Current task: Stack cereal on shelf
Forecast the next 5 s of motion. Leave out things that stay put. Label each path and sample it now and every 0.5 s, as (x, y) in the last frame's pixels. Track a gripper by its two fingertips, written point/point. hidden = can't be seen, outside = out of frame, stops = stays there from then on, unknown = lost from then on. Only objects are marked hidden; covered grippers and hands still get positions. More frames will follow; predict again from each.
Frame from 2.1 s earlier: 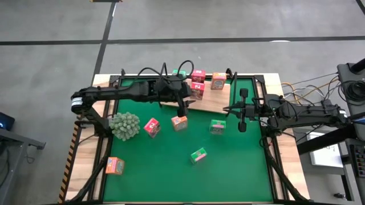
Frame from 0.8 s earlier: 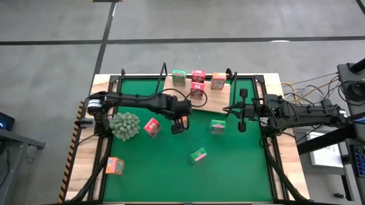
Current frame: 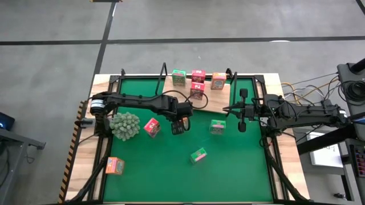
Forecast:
orange cereal box: (180, 123) (186, 120) (202, 108) (215, 99) (217, 98) (216, 97) (215, 96) stops
robot's left gripper: (178, 116)/(180, 123) (182, 114)/(183, 120) (204, 95)/(205, 101) (211, 95)/(211, 101) (216, 94)/(216, 100) (215, 92)/(216, 98) (214, 90)/(215, 98) (206, 87)/(206, 97) (197, 101)/(197, 111) (182, 101)/(184, 111) (173, 99)/(175, 109)
robot's right gripper: (223, 109)/(223, 109) (223, 110)/(223, 109) (223, 110)/(223, 109) (223, 110)/(223, 110) (223, 110)/(223, 110) (223, 110)/(223, 110) (223, 110)/(223, 110) (223, 108)/(223, 108) (217, 110)/(217, 110) (215, 105)/(215, 105) (214, 91)/(214, 90)

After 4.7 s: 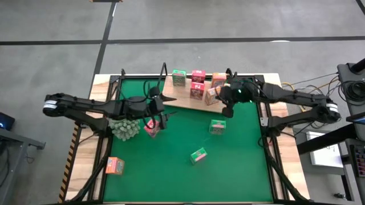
robot's left gripper: (177, 99)/(179, 109) (173, 99)/(176, 109) (172, 96)/(175, 105) (172, 95)/(175, 105) (172, 95)/(175, 105) (172, 95)/(175, 105) (172, 96)/(175, 106) (172, 96)/(175, 106) (172, 96)/(175, 106) (169, 100)/(173, 109) (169, 109)/(172, 117)
robot's right gripper: (215, 98)/(215, 98) (213, 89)/(213, 89) (214, 95)/(214, 88) (215, 94)/(216, 83) (213, 94)/(214, 86) (213, 93)/(215, 87) (214, 91)/(215, 86) (213, 92)/(215, 84) (213, 91)/(215, 82) (209, 107)/(209, 98) (209, 110)/(209, 101)

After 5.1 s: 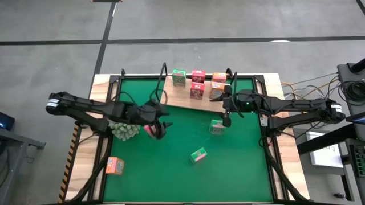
pink cereal box: (152, 128) (152, 128) hidden hidden hidden hidden (175, 116) (179, 113) (176, 115) stops
robot's left gripper: (170, 115)/(173, 123) (150, 123)/(155, 130) (148, 123)/(154, 129) (148, 123)/(154, 129) (149, 123)/(155, 129) (150, 123)/(155, 129) (165, 116)/(167, 123) (182, 102)/(181, 110) (184, 100)/(183, 107) (177, 104)/(177, 112) (173, 116)/(173, 124)

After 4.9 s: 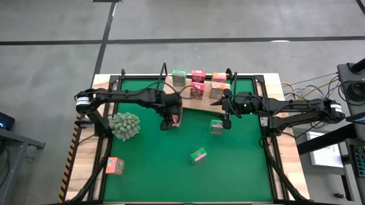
robot's left gripper: (173, 113)/(173, 122) (170, 113)/(172, 120) (169, 110)/(173, 114) (168, 108)/(172, 112) (169, 109)/(171, 116) (167, 117)/(167, 124) (167, 119)/(166, 127) (168, 124)/(169, 130) (170, 126)/(170, 129) (170, 127)/(170, 130) (168, 130)/(169, 132)
robot's right gripper: (210, 114)/(210, 105) (210, 114)/(210, 106) (210, 114)/(210, 106) (210, 114)/(210, 106) (204, 112)/(205, 104) (194, 113)/(195, 105) (192, 116)/(194, 108) (187, 121)/(188, 113) (184, 116)/(187, 108) stops

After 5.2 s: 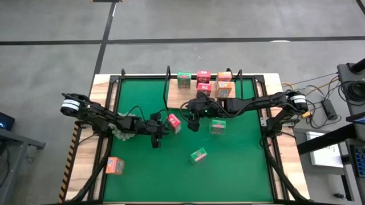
pink cereal box: (174, 123) (173, 124) (174, 124) (174, 124) (174, 124) (174, 124) (174, 123) (175, 123) (176, 122) (189, 113) (199, 104)
robot's left gripper: (169, 131)/(169, 134) (171, 131)/(171, 134) (174, 130)/(175, 133) (172, 129)/(172, 132) (158, 117)/(158, 121) (153, 106)/(154, 110) stops
robot's right gripper: (183, 115)/(185, 107) (180, 116)/(183, 109) (177, 116)/(180, 109) (176, 117)/(178, 109) (175, 120)/(177, 111) (172, 120)/(175, 109) (172, 128)/(175, 115) (174, 126)/(175, 117) (175, 124)/(176, 118) (190, 113)/(191, 106) (201, 105)/(201, 98)

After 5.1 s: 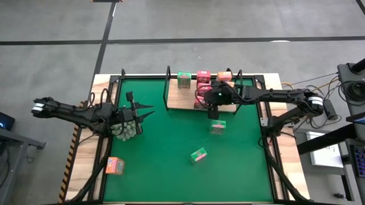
robot's right gripper: (201, 104)/(202, 98) (201, 105)/(202, 99) (202, 104)/(203, 97) (202, 104)/(203, 95) (200, 99)/(201, 90) (198, 114)/(199, 108) (205, 110)/(205, 110) (206, 107)/(206, 107) (206, 106)/(206, 106) (204, 108)/(204, 108) (199, 108)/(199, 108)

